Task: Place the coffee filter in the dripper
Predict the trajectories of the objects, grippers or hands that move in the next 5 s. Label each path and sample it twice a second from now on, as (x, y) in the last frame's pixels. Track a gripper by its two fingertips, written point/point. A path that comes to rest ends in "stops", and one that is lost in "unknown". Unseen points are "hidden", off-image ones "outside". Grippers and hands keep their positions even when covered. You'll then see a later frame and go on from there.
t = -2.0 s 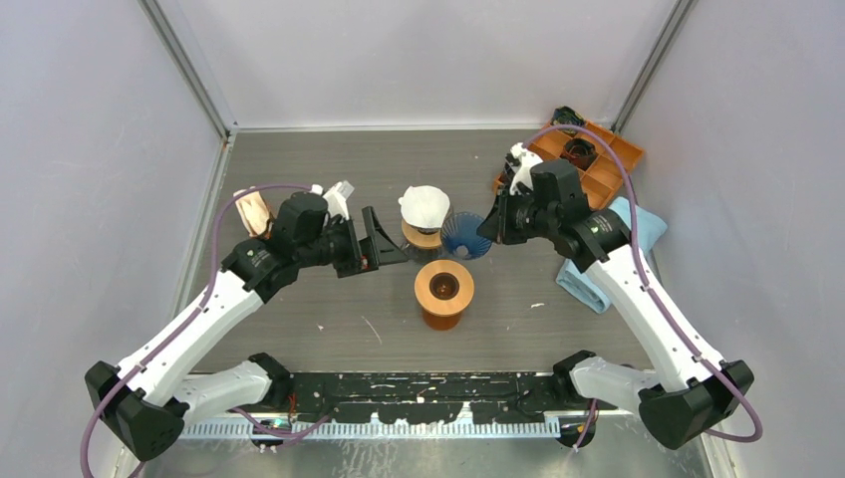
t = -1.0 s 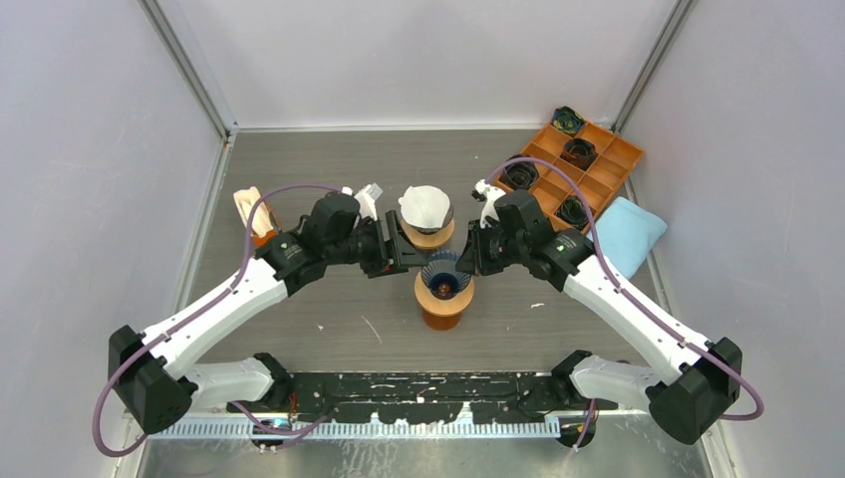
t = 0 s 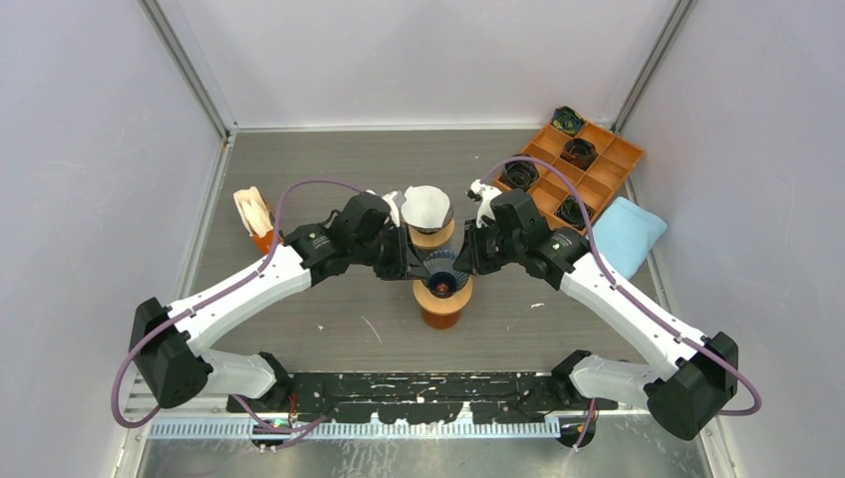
robot's left gripper: (425, 276)/(428, 276) (424, 279)/(427, 279) (423, 280)/(427, 280) (414, 272)/(432, 272) (384, 249)/(414, 249) (306, 227)/(341, 220) (259, 221)/(294, 207) (246, 213)/(267, 202) (247, 205)/(256, 200) stops
robot's right gripper: (456, 266)/(458, 266) (454, 269)/(456, 268) (454, 269)/(456, 268) (457, 267)/(470, 262) (456, 248)/(484, 238) (482, 230)/(525, 218) (499, 226)/(544, 216) (502, 224)/(547, 215) stops

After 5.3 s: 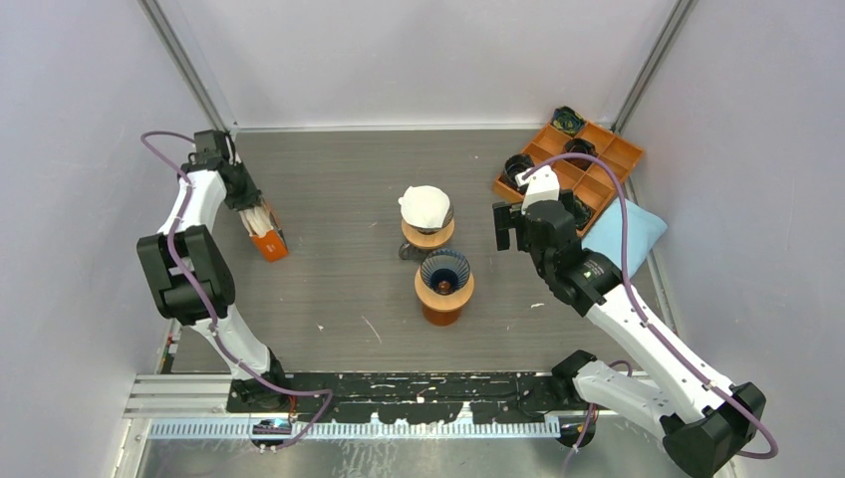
white paper coffee filter: (253, 213) (253, 213) (251, 210) (308, 216) (354, 219) (395, 219) (405, 211) (407, 208) (410, 207) (417, 210) (420, 211)
robot's left gripper: (256, 205)/(258, 204) (252, 200)/(253, 199) (248, 190)/(249, 189) (300, 195)/(301, 194) (355, 198)/(356, 198) (396, 197)/(398, 198) (403, 191)/(404, 191) (404, 191)/(405, 191) (405, 191)/(406, 191) (409, 193)/(410, 193) (410, 195)/(413, 195)
robot's right gripper: (505, 222)/(549, 214) (503, 221)/(546, 211) (489, 213)/(531, 197) (464, 216)/(499, 194) (413, 241)/(444, 212) (395, 245)/(428, 214) (398, 239)/(432, 213) (401, 235)/(434, 213) (409, 226)/(434, 212) (414, 217)/(437, 204) (424, 212)/(425, 212)

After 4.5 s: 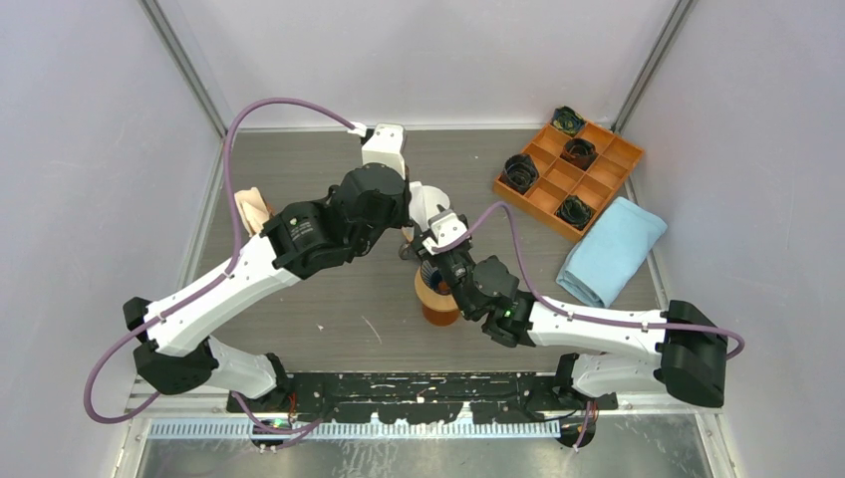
white paper coffee filter: (417, 210) (421, 211) (425, 211) (414, 200) (412, 202) (414, 202) (420, 217) (425, 223) (431, 235) (436, 250) (445, 258)
robot's left gripper: (409, 193)/(410, 194) (410, 195)/(413, 195) (391, 188)/(414, 191) (362, 195)/(398, 197) (386, 209)/(422, 210) (389, 212)/(419, 213) (381, 216)/(406, 216) (390, 224)/(408, 225) (397, 239)/(414, 241) (409, 253)/(423, 255) (413, 264)/(428, 266)
robot's right gripper: (414, 216)/(437, 204) (424, 213)/(424, 213) (425, 211)/(425, 210) (429, 203)/(429, 203) (433, 210)/(434, 210) (433, 210)/(433, 210) (437, 213)/(437, 213) (448, 210)/(448, 210) (449, 232)/(449, 232) (453, 246)/(453, 246) (462, 257)/(462, 257)

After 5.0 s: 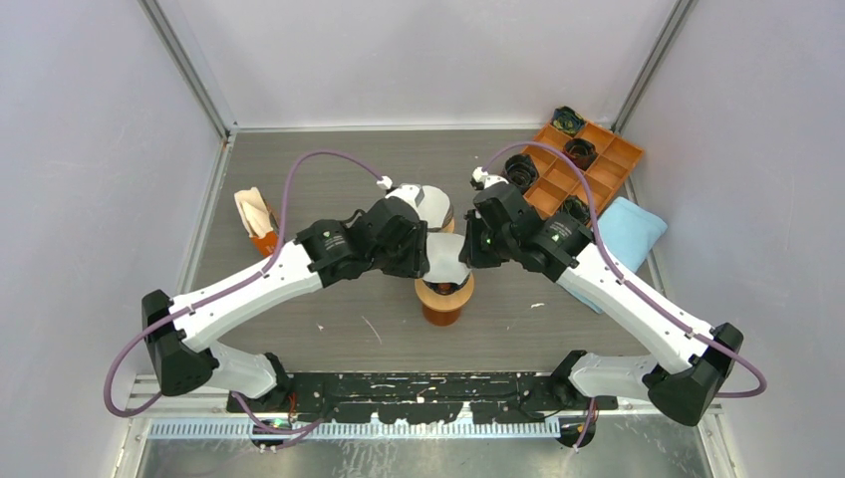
robot's left gripper: (413, 263)/(428, 265) (411, 266)/(426, 268) (412, 269)/(430, 272) (410, 270)/(433, 273) (410, 271)/(434, 275) (409, 275)/(435, 279) (408, 274)/(436, 279) (408, 271)/(438, 276) (401, 261)/(433, 265) (381, 242)/(415, 241) (299, 228)/(338, 218)
robot's right gripper: (462, 258)/(462, 258) (464, 257)/(465, 257) (459, 259)/(467, 258) (457, 259)/(471, 257) (458, 268)/(473, 265) (457, 270)/(473, 266) (457, 268)/(476, 263) (455, 267)/(476, 261) (450, 257)/(478, 249) (462, 240)/(498, 231) (525, 207)/(574, 206)

